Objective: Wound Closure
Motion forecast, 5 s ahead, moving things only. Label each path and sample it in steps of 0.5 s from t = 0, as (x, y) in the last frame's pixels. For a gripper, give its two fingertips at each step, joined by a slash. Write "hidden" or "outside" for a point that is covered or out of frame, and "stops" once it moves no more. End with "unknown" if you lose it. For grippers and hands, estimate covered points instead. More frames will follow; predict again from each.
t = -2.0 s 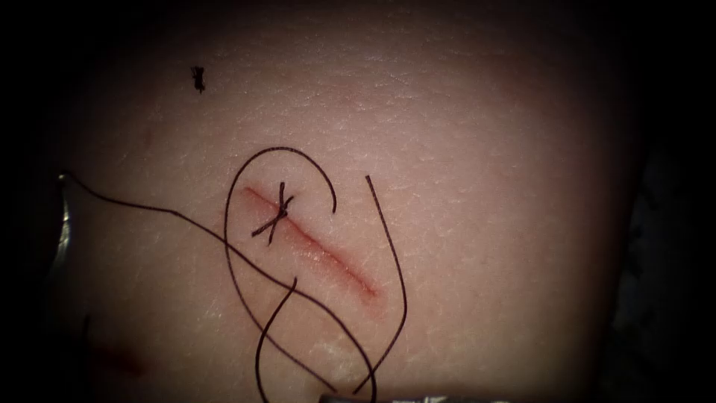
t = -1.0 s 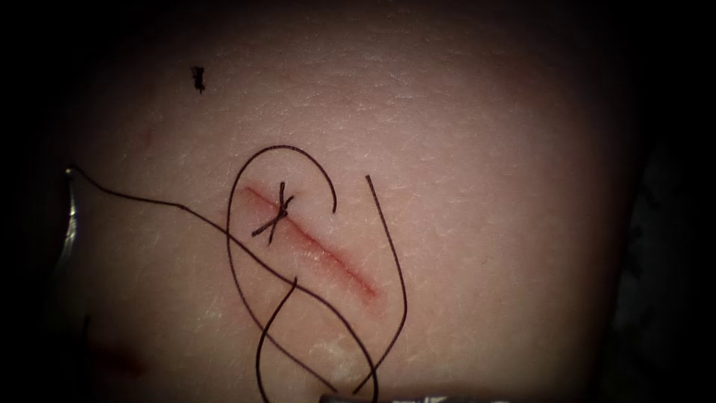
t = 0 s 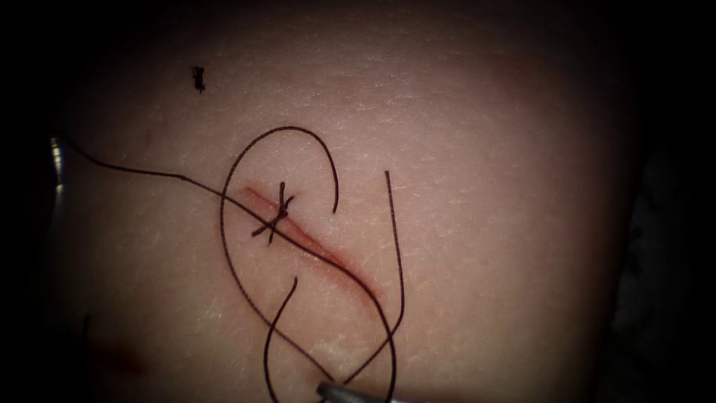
black suture thread: (284, 257) (279, 236) (269, 224) (266, 224) (264, 226) (257, 232) (251, 250) (248, 277) (250, 294) (252, 300) (247, 286)
right gripper: (320, 387)/(319, 394) (302, 337)/(294, 391) (292, 292)/(280, 371) (296, 257)/(284, 329) (290, 264)/(282, 308) (281, 300)/(279, 310) (274, 320)/(272, 330) outside outside outside outside

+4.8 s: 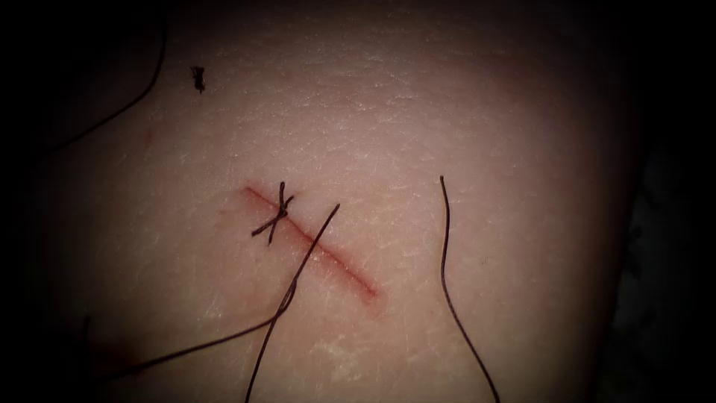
black suture thread: (251, 296) (242, 272) (233, 248) (224, 224) (224, 219) (244, 228) (271, 240) (277, 235) (283, 231) (289, 226) (327, 246)
right gripper: outside outside outside (296, 266)/(282, 332) (279, 280)/(275, 291) (274, 360)/(271, 372) outside outside outside (332, 287)/(317, 353) outside

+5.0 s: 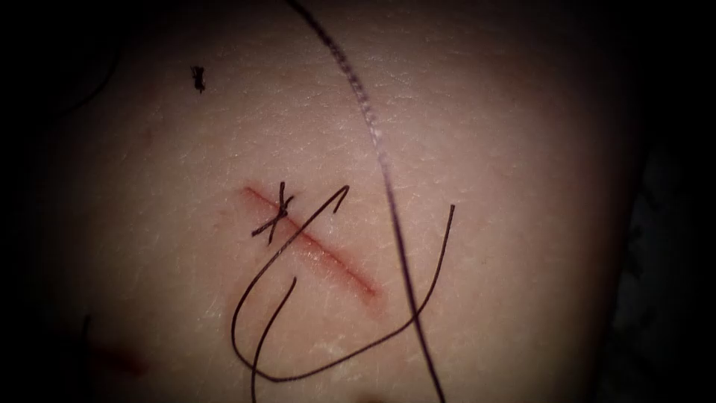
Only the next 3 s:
black suture thread: (327, 246) (331, 266) (371, 233) (383, 228) stops
right gripper: outside outside outside (431, 378)/(423, 402) (395, 349)/(389, 363) (369, 327)/(365, 334) (369, 327)/(365, 334)

